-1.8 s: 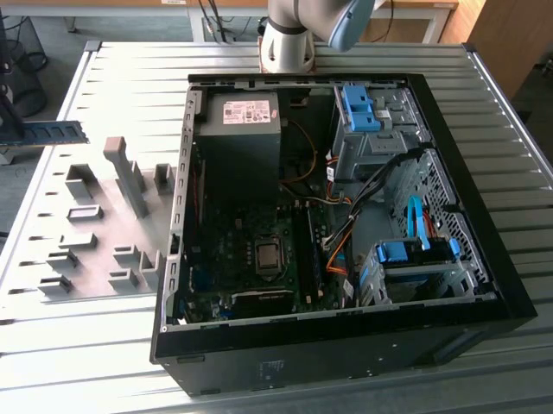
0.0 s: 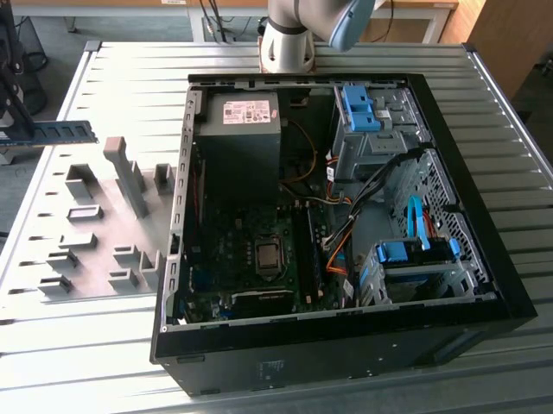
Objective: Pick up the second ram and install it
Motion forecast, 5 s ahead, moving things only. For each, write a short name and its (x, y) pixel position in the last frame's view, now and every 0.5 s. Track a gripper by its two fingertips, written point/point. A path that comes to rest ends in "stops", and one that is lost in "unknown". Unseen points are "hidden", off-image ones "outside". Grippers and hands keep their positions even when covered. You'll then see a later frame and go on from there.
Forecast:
blue RAM stick: (31, 134) (34, 134) (36, 134) (38, 134) (41, 134) (44, 134) (47, 134) (51, 133) (55, 133) (60, 133) (65, 133)
black robot gripper: (22, 139)/(23, 134) (24, 139)/(26, 134) (26, 139)/(28, 134) (29, 139)/(30, 134) (31, 139)/(32, 134) (34, 139)/(35, 134) (37, 139)/(39, 134) (42, 139)/(43, 133) (47, 138)/(48, 133) (50, 138)/(52, 133) (55, 138)/(57, 133)

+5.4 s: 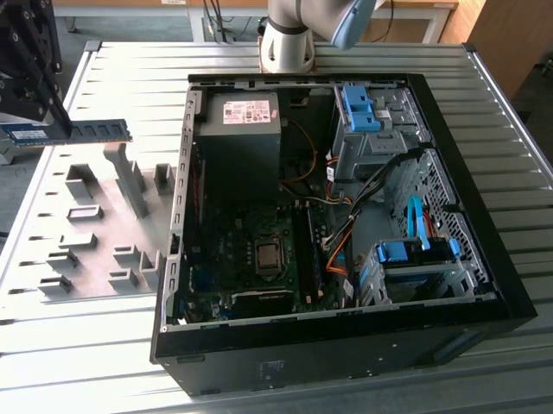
blue RAM stick: (68, 133) (73, 132) (80, 132) (85, 132) (91, 132) (96, 132) (101, 131) (107, 131) (112, 130) (118, 130) (124, 130)
black robot gripper: (59, 138)/(60, 133) (64, 138)/(66, 133) (71, 137)/(72, 132) (77, 137)/(78, 132) (82, 137)/(84, 132) (87, 137)/(89, 132) (92, 136)/(94, 131) (98, 136)/(100, 131) (104, 136)/(105, 131) (109, 136)/(111, 131) (115, 135)/(117, 130)

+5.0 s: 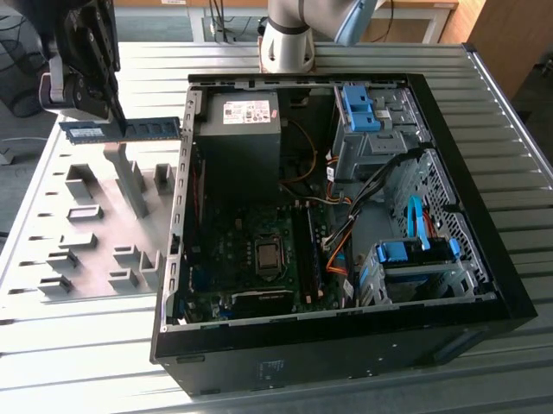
blue RAM stick: (124, 130) (128, 130) (135, 130) (142, 129) (147, 129) (153, 129) (161, 129) (168, 129) (173, 129) (179, 128) (184, 128)
black robot gripper: (115, 135)/(117, 130) (120, 135)/(122, 130) (127, 135)/(129, 130) (133, 135)/(135, 129) (139, 135)/(141, 129) (145, 135)/(147, 129) (153, 134)/(155, 129) (161, 134)/(162, 129) (166, 134)/(166, 129) (171, 134)/(172, 129) (177, 133)/(178, 128)

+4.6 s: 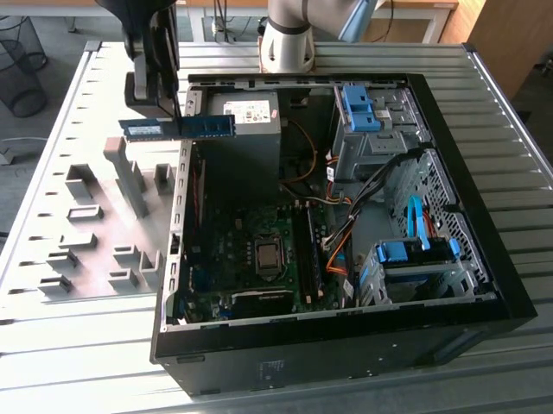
blue RAM stick: (180, 128) (185, 128) (191, 128) (198, 128) (206, 127) (214, 127) (222, 126) (229, 126) (237, 126) (244, 126) (255, 125)
black robot gripper: (173, 134)/(174, 129) (178, 133)/(179, 128) (184, 133)/(185, 128) (190, 133)/(191, 128) (199, 133)/(200, 128) (207, 132)/(208, 127) (215, 132)/(216, 127) (223, 132)/(224, 127) (232, 131)/(232, 126) (239, 131)/(240, 126) (249, 130)/(249, 125)

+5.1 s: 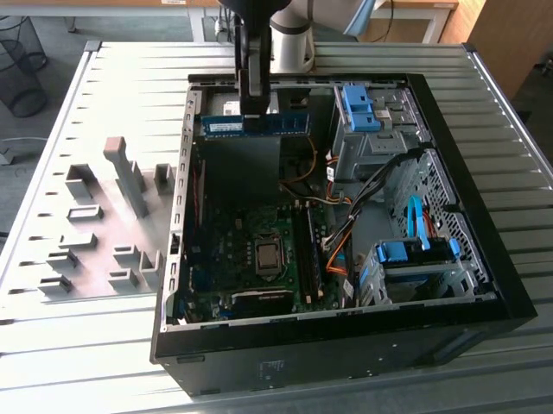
blue RAM stick: (257, 125) (266, 125) (276, 124) (284, 124) (289, 124) stops
black robot gripper: (251, 130)/(251, 125) (262, 130)/(262, 125) (272, 130)/(272, 125) (280, 129)/(280, 124) (285, 129)/(285, 124) stops

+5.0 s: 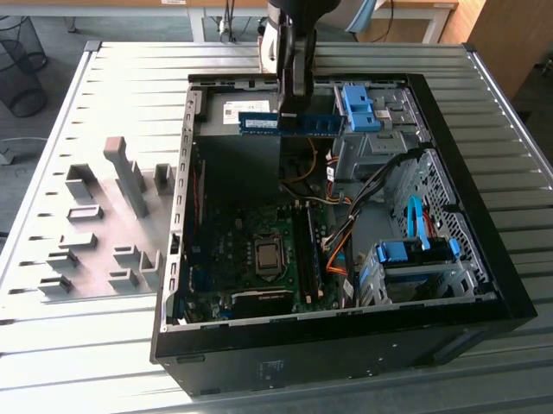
blue RAM stick: (291, 124) (291, 125) (292, 126) (293, 127) (293, 127) (293, 128) (293, 129) (294, 130) (294, 132) stops

